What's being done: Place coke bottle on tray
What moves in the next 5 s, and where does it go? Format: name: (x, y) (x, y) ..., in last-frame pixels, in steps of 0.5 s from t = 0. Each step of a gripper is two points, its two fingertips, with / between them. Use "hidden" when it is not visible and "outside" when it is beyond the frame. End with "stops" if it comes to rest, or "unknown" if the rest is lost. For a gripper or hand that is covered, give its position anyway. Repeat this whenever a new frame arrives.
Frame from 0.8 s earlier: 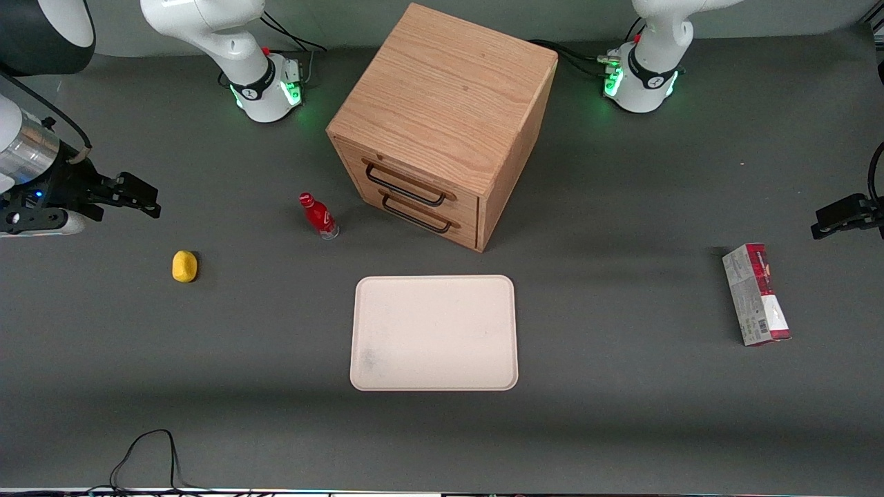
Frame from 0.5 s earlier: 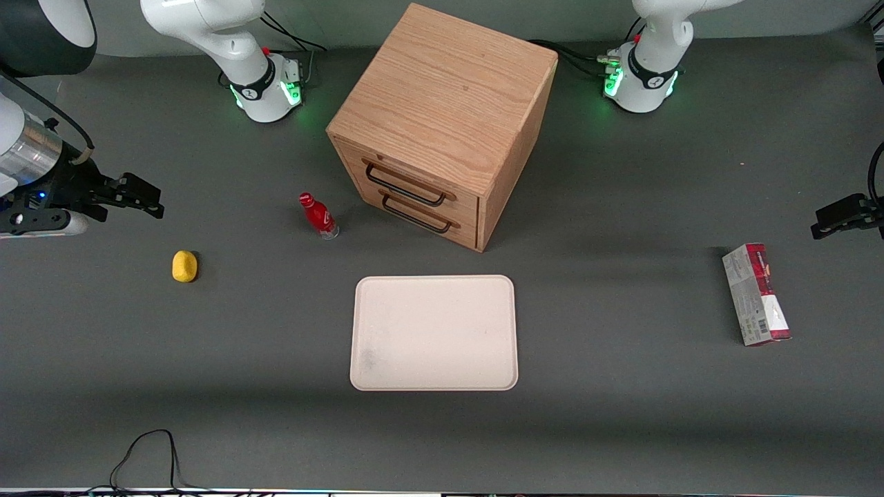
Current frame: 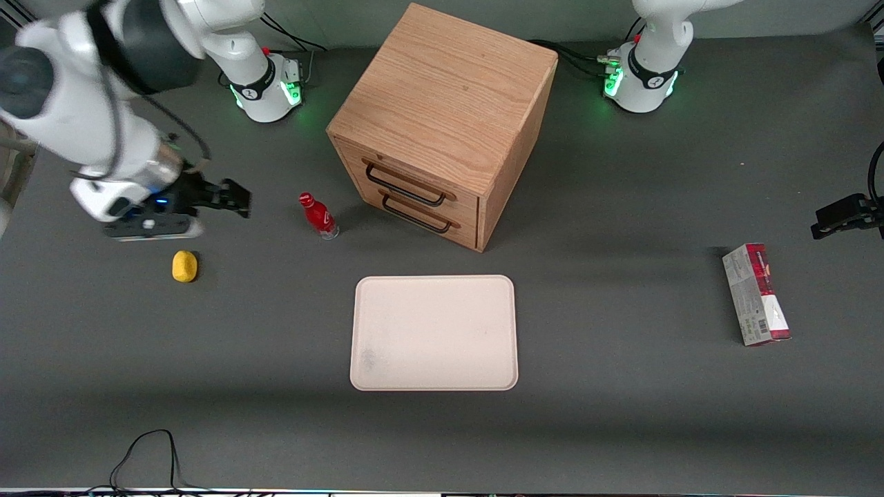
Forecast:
red coke bottle: (319, 217) (319, 217) (319, 217) (319, 217) (319, 217) (319, 217) (318, 219) (316, 221) (300, 236) (291, 281) (308, 315)
gripper: (197, 216)/(245, 213) (268, 218)/(308, 217) (280, 211)/(317, 210) (286, 207)/(323, 205) (293, 207)/(318, 205) (295, 206)/(318, 205) (304, 205)/(316, 205) (302, 207)/(315, 207) (274, 219)/(289, 217) (257, 266)/(273, 264) (287, 322)/(303, 322)

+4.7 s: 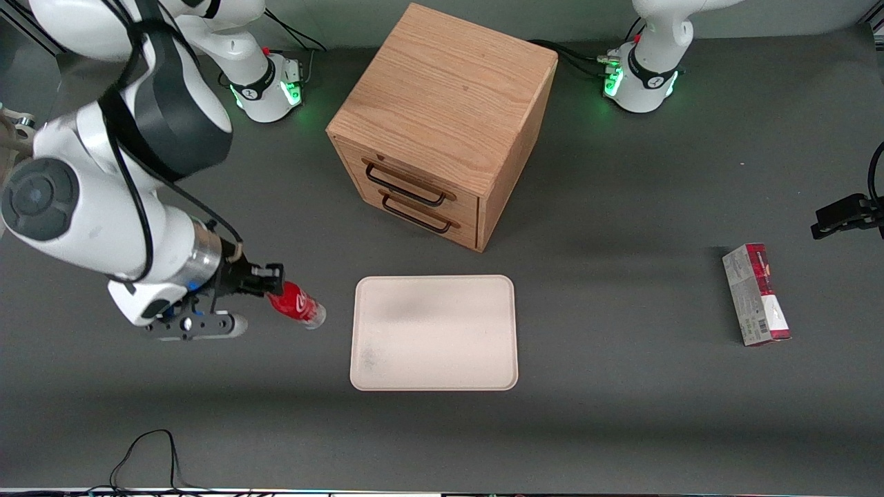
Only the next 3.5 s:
red coke bottle: (296, 304) (317, 324) (338, 344) (359, 363) stops
gripper: (265, 293)/(282, 292) (301, 333)/(316, 332) (335, 352)/(349, 351) (340, 355)/(354, 354) (343, 351)/(357, 350) (327, 352)/(369, 347) (272, 320)/(321, 317) (161, 235)/(212, 235)

